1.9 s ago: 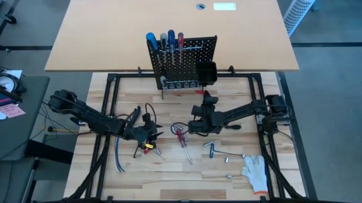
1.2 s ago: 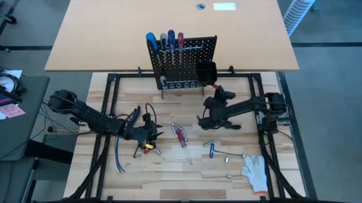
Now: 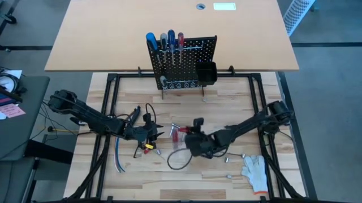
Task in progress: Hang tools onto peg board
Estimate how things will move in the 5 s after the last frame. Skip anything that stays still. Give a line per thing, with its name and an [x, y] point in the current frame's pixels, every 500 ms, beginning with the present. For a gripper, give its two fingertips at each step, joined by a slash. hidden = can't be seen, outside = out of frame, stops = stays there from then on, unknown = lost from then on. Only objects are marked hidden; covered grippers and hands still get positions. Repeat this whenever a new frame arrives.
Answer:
small red T-handle hex key: [183, 133] [186, 123] [189, 114] [186, 115] [182, 116] [183, 120] [184, 123] [185, 123] [191, 115] [196, 98] [198, 91]
screwdriver with translucent red handle: [175, 142] [169, 145] [163, 149] stops
robot's left gripper: [163, 127]/[164, 132] [163, 127]/[164, 132] [174, 122]/[174, 128] [183, 116]/[184, 121] [183, 119]/[183, 119] [184, 120]/[184, 120] [184, 125]/[184, 125] [184, 125]/[184, 125] [179, 113]/[179, 116] [169, 118]/[169, 123] [170, 121]/[171, 126]
robot's right gripper: [185, 128]/[186, 125] [196, 103]/[198, 100] [195, 111]/[197, 108] [186, 111]/[188, 109] [187, 112]/[188, 109] [188, 123]/[193, 113] [190, 131]/[193, 119] [188, 125]/[188, 121] [197, 113]/[198, 111] [200, 97]/[201, 96] [202, 91]/[203, 89]

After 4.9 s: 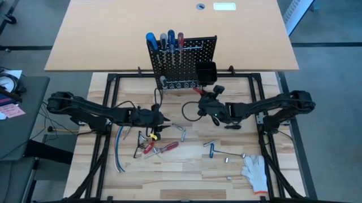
large red T-handle hex key: [152, 151] [152, 151] [152, 151] [152, 151] [152, 151] [152, 150] [153, 149] [155, 140] [160, 127] [161, 127] [163, 128]
screwdriver with translucent red handle: [163, 149] [163, 149] [163, 149] [163, 149] [163, 149] [164, 149] [168, 148] [171, 147] hidden hidden hidden
robot's left gripper: [170, 121]/[171, 126] [170, 121]/[171, 126] [170, 121]/[171, 126] [170, 122]/[171, 127] [167, 122]/[167, 127] [149, 131]/[149, 136] [151, 144]/[151, 149] [162, 124]/[163, 129] [155, 122]/[156, 126] [156, 124]/[157, 130] [160, 125]/[160, 127]
robot's right gripper: [201, 91]/[202, 90] [201, 90]/[202, 88] [201, 89]/[203, 87] [200, 90]/[204, 85] [195, 107]/[197, 102] [192, 129]/[194, 123] [180, 144]/[180, 135] [176, 145]/[177, 136] stops

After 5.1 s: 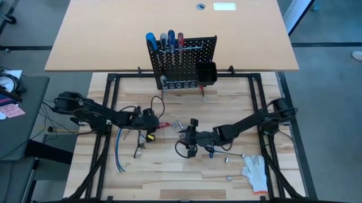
large red T-handle hex key: [163, 128] [162, 128] [162, 129] [162, 129] [167, 123] [176, 112] [164, 121] [164, 124] [164, 128] [165, 129] [184, 101]
robot's left gripper: [159, 124]/[159, 126] [160, 122]/[160, 124] [159, 123]/[159, 126] [159, 124]/[159, 126] [158, 121]/[159, 127] [161, 121]/[163, 129] [166, 123]/[166, 131] [167, 127]/[167, 127] [166, 128]/[166, 128] [166, 130]/[166, 130] [157, 121]/[158, 125]
robot's right gripper: [178, 141]/[179, 132] [172, 134]/[173, 125] [166, 129]/[165, 122] [165, 128]/[165, 124] [169, 123]/[169, 120] [181, 113]/[182, 111] [170, 121]/[171, 118] [169, 122]/[170, 119] [169, 131]/[170, 120] [168, 132]/[168, 129] [191, 100]/[192, 98]

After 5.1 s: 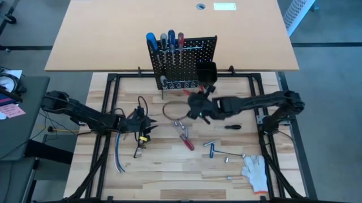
large red T-handle hex key: [188, 94] [189, 83] [189, 84] [188, 85] [188, 85] [188, 85] [187, 88] stops
robot's right gripper: [191, 94]/[192, 93] [194, 85]/[195, 84] [194, 86]/[195, 84] [193, 86]/[195, 84] [193, 87]/[194, 85] [193, 87]/[195, 85] [192, 88]/[195, 83] [185, 99]/[187, 93] [182, 118]/[184, 109] [186, 112]/[190, 106] [183, 108]/[189, 101]

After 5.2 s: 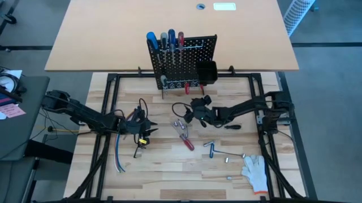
large red T-handle hex key: [187, 89] [186, 90] [184, 91] [182, 95] [177, 105] [174, 130] [180, 150] [176, 149] stops
robot's left gripper: [157, 124]/[158, 128] [157, 124]/[158, 128] [157, 124]/[158, 128] [157, 124]/[158, 128] [157, 124]/[158, 128] [158, 126]/[158, 130] [163, 134]/[162, 139] [166, 134]/[165, 141] [171, 136]/[170, 143] [170, 144]/[170, 144] [170, 144]/[170, 144]
robot's right gripper: [184, 105]/[192, 99] [182, 98]/[190, 93] [180, 93]/[187, 89] [178, 97]/[181, 95] [175, 100]/[177, 98] [173, 136]/[172, 133] [181, 157]/[178, 153] [179, 156]/[176, 154] stops

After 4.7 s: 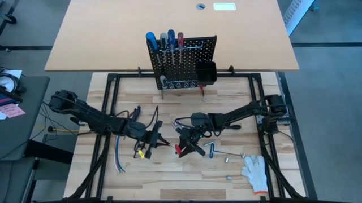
large red T-handle hex key: [176, 149] [176, 147] [175, 144] [173, 140] [173, 133] [172, 124] [171, 121] [171, 120] [172, 117] [186, 101] [190, 87]
robot's left gripper: [170, 144]/[170, 144] [170, 144]/[170, 144] [168, 143]/[168, 143] [166, 140]/[166, 140] [166, 135]/[166, 135] [167, 129]/[167, 129] [166, 125]/[166, 125] [166, 125]/[166, 125] [166, 126]/[166, 126] [164, 125]/[165, 129] [164, 125]/[165, 129]
robot's right gripper: [178, 155]/[175, 152] [178, 155]/[174, 151] [177, 152]/[175, 147] [179, 145]/[178, 141] [191, 135]/[192, 128] [180, 133]/[182, 127] [175, 123]/[180, 113] [172, 119]/[175, 112] [176, 117]/[177, 114] [193, 94]/[193, 92] [196, 84]/[196, 82]

